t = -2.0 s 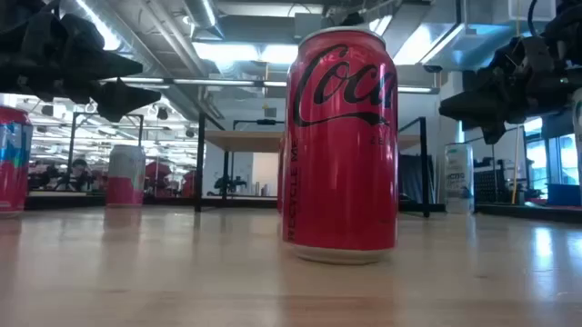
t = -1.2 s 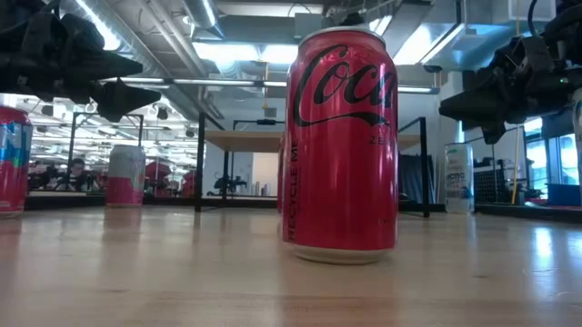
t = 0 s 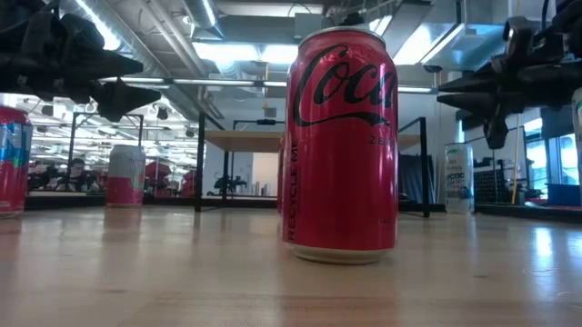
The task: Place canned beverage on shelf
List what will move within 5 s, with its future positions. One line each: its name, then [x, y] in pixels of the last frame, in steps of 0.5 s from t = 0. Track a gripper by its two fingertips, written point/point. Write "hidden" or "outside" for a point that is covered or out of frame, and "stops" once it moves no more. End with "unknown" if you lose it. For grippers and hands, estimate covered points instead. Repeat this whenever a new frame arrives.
robot's left gripper: [162, 94]/[143, 67] [163, 68]/[151, 32] [172, 80]/[166, 48] [173, 83]/[167, 48] [173, 81]/[167, 43] [175, 65]/[163, 18] [182, 89]/[176, 46] stops
robot's right gripper: [437, 92]/[436, 99] [436, 69]/[436, 76] [376, 57]/[377, 64] [315, 67]/[324, 92] [294, 44]/[307, 69] [298, 60]/[310, 84] [300, 103]/[310, 120] [286, 124]/[296, 137] [277, 146]/[289, 156] [280, 150]/[289, 158] [281, 117]/[291, 129]

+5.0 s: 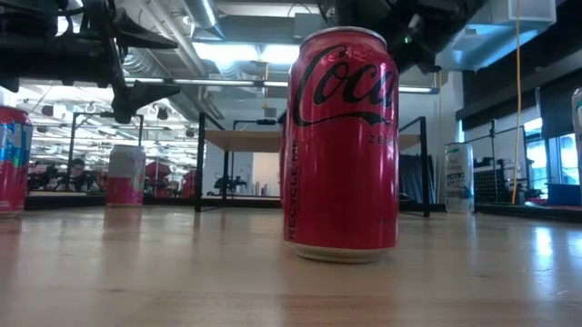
red Coca-Cola Zero can: [303, 165] [306, 118] hidden hidden hidden hidden hidden hidden hidden hidden hidden
robot's left gripper: [182, 89]/[179, 48] [182, 89]/[179, 47] [182, 89]/[179, 47] [182, 89]/[179, 48] [182, 90]/[179, 48] [182, 90]/[180, 49] [182, 90]/[180, 49] [182, 86]/[178, 43] [194, 24]/outside outside outside
robot's right gripper: [281, 117]/[291, 129] [296, 61]/[304, 78] [335, 40]/[342, 57] [357, 66]/[366, 75] [373, 79]/[382, 87] [366, 85]/[374, 93] [361, 86]/[372, 96] [365, 53]/[374, 65] outside/[351, 21] outside outside

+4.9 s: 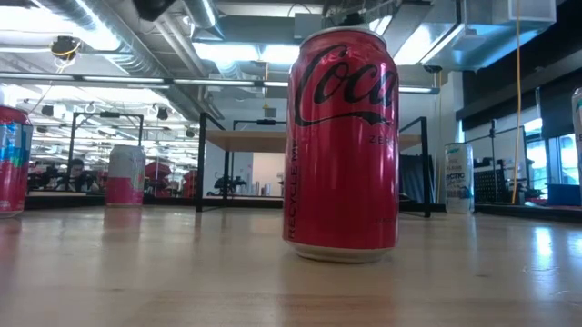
red Coca-Cola Zero can: [340, 145] [340, 145] [340, 145] [336, 145] [326, 145] [320, 145] [317, 145] [321, 126] [344, 45] [377, 43] [388, 77]
robot's left gripper: outside [190, 32]/outside [232, 103]/[227, 9] [245, 107]/[249, 23] [244, 108]/[249, 24] [239, 108]/[240, 15] [238, 108]/[238, 14] [224, 75]/outside outside outside outside
robot's right gripper: outside outside outside/[358, 33] [322, 43]/[321, 89] [307, 68]/[311, 105] [296, 59]/[303, 99] [284, 80]/[295, 113] [277, 89]/[290, 117] [318, 0]/[328, 33] [368, 10]/[380, 29] [369, 67]/[383, 75]

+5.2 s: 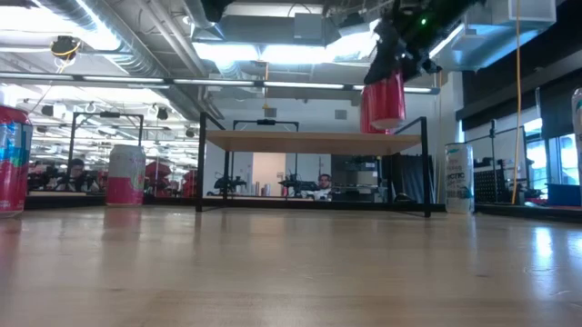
white Celsius can: [580, 157] [580, 157] [580, 157] [580, 157] [580, 157] [580, 157] [573, 154] [528, 138] [483, 122] [442, 114] [418, 140]
robot's left gripper: outside outside outside outside outside outside outside outside outside [256, 20]/outside [254, 18]/outside
robot's right gripper: [367, 84]/[381, 90] [366, 94]/[383, 100] [366, 80]/[385, 88] [407, 27]/[420, 49] [520, 23]/[531, 56] [575, 80]/outside outside outside [516, 48]/[498, 75] [447, 68]/[421, 87] [421, 108]/[402, 120]

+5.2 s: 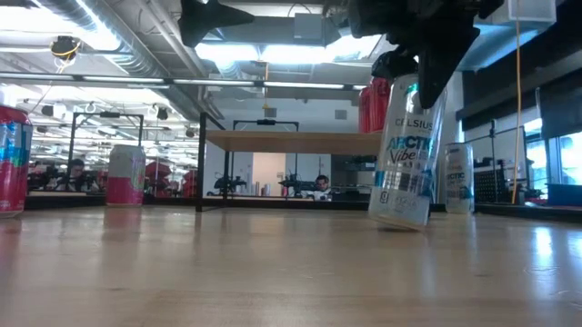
white Celsius can: [408, 151] [404, 151] [400, 152] [396, 153] [390, 153] [393, 153] [395, 154] [375, 96] [351, 47] [346, 67] [343, 83]
robot's left gripper: [254, 17]/outside [254, 17]/outside [271, 42]/outside [339, 121]/[375, 80] [335, 159]/[374, 130] [334, 164]/[373, 133] [334, 163]/[374, 132] [286, 71]/[313, 21] [248, 9]/outside stops
robot's right gripper: [422, 108]/[400, 121] [425, 85]/[401, 106] [450, 64]/[428, 91] [444, 119]/[416, 130] [415, 145]/[396, 148] [441, 124]/[410, 143] [391, 96]/[371, 118] [369, 69]/[359, 88] outside [332, 49]/[338, 58] [328, 74]/[335, 81]

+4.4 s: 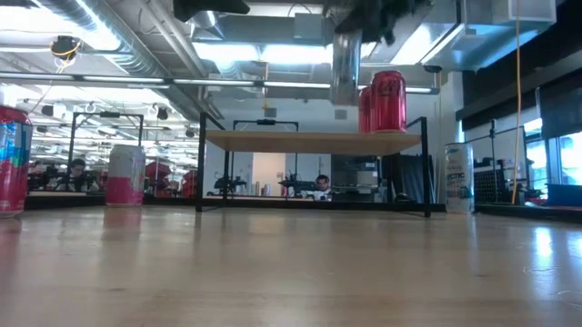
white Celsius can: [346, 64] [343, 79] [340, 95] stops
robot's left gripper: [249, 10]/outside [249, 10]/outside [249, 11]/outside [249, 8]/outside [249, 8]/outside [251, 9]/outside [233, 27]/outside [234, 31]/outside [233, 28]/outside stops
robot's right gripper: [336, 33]/[342, 43] [328, 74]/[335, 81] [325, 78]/[334, 86] [326, 67]/[335, 78] [329, 64]/[340, 77] [336, 35]/[352, 54] [400, 67]/[421, 68] [382, 71]/[400, 77] [338, 27]/[350, 41] [318, 51]/[329, 62] [326, 68]/[337, 76]

